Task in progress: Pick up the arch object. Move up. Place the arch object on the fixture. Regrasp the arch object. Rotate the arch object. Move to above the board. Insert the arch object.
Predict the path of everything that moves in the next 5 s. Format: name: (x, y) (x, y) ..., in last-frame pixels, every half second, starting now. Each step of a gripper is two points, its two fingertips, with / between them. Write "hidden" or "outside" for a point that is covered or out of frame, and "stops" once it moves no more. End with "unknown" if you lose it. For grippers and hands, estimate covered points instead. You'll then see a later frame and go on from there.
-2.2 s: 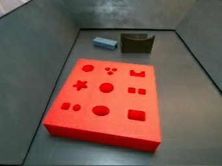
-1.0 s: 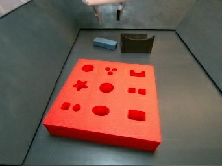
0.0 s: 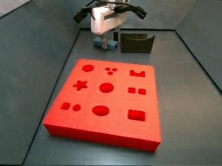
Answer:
blue arch block: (105, 43) (105, 43) (105, 43) (104, 43) (104, 41) (103, 34) (103, 23) (105, 15) (109, 9) (120, 13) (132, 14)
gripper: (116, 42)/(106, 48) (114, 43)/(104, 50) (112, 45)/(108, 48) (111, 45)/(106, 48) (112, 44)/(107, 46) (112, 34)/(107, 37) (112, 25)/(107, 28) (112, 11)/(107, 13) (115, 6)/(109, 8) (129, 15)/(120, 17) (140, 18)/(129, 20)

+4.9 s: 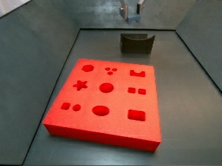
blue arch block: (130, 15) (141, 13) (141, 4) (140, 8) (139, 15) (138, 25) (138, 35) (138, 37) stops
gripper: (138, 18)/(128, 19) (148, 16)/(137, 17) (148, 6)/(137, 7) (147, 5)/(136, 5) (146, 11)/(136, 12) (144, 32)/(134, 32) (144, 37)/(134, 37) (150, 36)/(129, 35) (154, 18)/(132, 18) (158, 6)/(133, 5) (159, 1)/outside

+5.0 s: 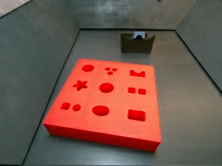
blue arch block: (138, 37) (138, 37) (138, 37) (138, 37) (138, 37) (138, 37) (138, 37) (138, 37) (138, 37) (136, 35) (129, 24)
gripper: (159, 1)/outside (158, 2)/outside (157, 1)/outside outside outside outside outside (148, 19)/(127, 18) (147, 31)/(126, 31) (140, 37)/(131, 37) (134, 25)/(125, 25)

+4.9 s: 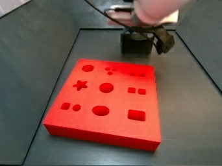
blue arch block: (131, 28) (122, 10) (117, 3) hidden hidden hidden (100, 0) (97, 0) stops
gripper: (136, 29)/(126, 28) (127, 13)/(118, 13) outside outside outside outside outside outside outside outside outside

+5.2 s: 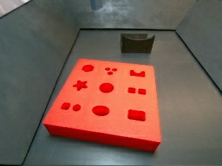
blue arch block: (96, 0) (97, 0) (98, 0) (98, 0) (97, 7) (98, 20) (98, 31) (99, 36) stops
gripper: outside outside outside outside outside/(104, 0) (93, 18)/(104, 18) (94, 30)/(104, 30) (95, 36)/(104, 36) (89, 32)/(110, 32) (88, 18)/(110, 17) (87, 20)/(109, 17)

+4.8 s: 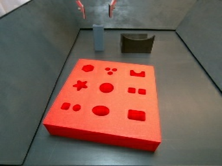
gripper: (87, 19)/(110, 17) (88, 20)/(108, 17) (90, 22)/(105, 16) (94, 22)/(102, 15) (98, 23)/(99, 15) (102, 22)/(95, 15) (106, 22)/(92, 16) (108, 21)/(89, 17) (109, 19)/(87, 18) (109, 20)/(87, 20) (109, 32)/(87, 31)

